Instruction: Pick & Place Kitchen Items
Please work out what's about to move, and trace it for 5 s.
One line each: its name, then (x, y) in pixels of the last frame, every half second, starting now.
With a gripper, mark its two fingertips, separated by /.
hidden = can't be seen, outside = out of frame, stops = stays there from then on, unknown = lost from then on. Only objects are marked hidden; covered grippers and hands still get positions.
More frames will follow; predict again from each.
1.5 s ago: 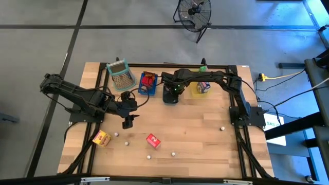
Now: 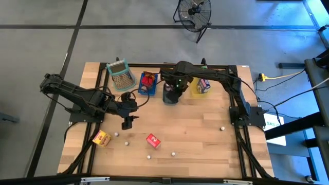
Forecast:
robot's left gripper: (138, 109)/(139, 117) (137, 114)/(137, 122) (144, 110)/(144, 119) (144, 104)/(145, 116) (145, 119)/(144, 131) (143, 125)/(141, 137) (145, 128)/(141, 139) (145, 128)/(142, 139) (145, 127)/(143, 138) (146, 124)/(143, 135) (146, 123)/(144, 134)
robot's right gripper: (178, 96)/(180, 94) (180, 116)/(181, 113) (183, 121)/(184, 117) (186, 132)/(187, 128) (187, 136)/(188, 131) stops

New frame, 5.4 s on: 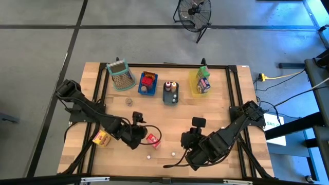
robot's left gripper: (146, 123)/(144, 134) (146, 123)/(144, 134) (146, 123)/(144, 134) (147, 124)/(145, 136) (147, 124)/(144, 136) (148, 123)/(144, 136) (147, 123)/(144, 136) (147, 124)/(144, 138) (147, 127)/(141, 141) stops

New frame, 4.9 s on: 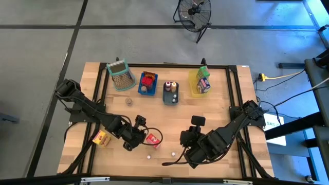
robot's left gripper: (147, 128)/(141, 141) (149, 128)/(143, 141) (152, 131)/(145, 144) (155, 131)/(148, 144) (155, 132)/(148, 145) (156, 130)/(149, 143) (155, 134)/(148, 146) (156, 134)/(148, 146) (157, 134)/(149, 146) (156, 133)/(149, 145) (155, 135)/(150, 143)

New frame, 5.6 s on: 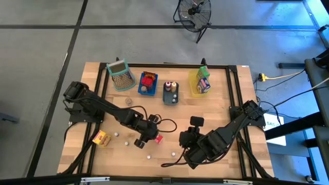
small red carton: (156, 137) (159, 135) (162, 133) (163, 131) (163, 130) stops
robot's left gripper: (156, 133)/(152, 139) (156, 133)/(153, 139) (161, 128)/(158, 134) (162, 125)/(160, 131) (164, 123)/(162, 130) stops
robot's right gripper: (185, 136)/(185, 131) (178, 139)/(180, 131) (170, 140)/(171, 128) (167, 138)/(168, 126) (165, 134)/(167, 122) (165, 134)/(167, 124) stops

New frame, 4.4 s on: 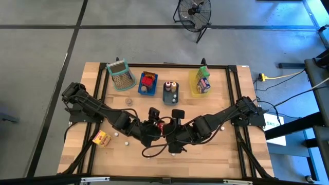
small red carton: (163, 128) (162, 128) (168, 127) (177, 121) (183, 103) (195, 71) (198, 68) (198, 72) (197, 75) stops
robot's left gripper: (164, 123)/(162, 131) (165, 123)/(162, 132) (157, 116)/(157, 126) (147, 108)/(147, 118) (142, 102)/(144, 112) (139, 98)/(142, 107) stops
robot's right gripper: (166, 133)/(167, 125) (166, 133)/(167, 125) (170, 132)/(171, 125) (180, 128)/(181, 121) (185, 112)/(187, 104) (196, 74)/(202, 70) (199, 67)/(205, 64) (191, 69)/(196, 67) (193, 72)/(198, 70) stops

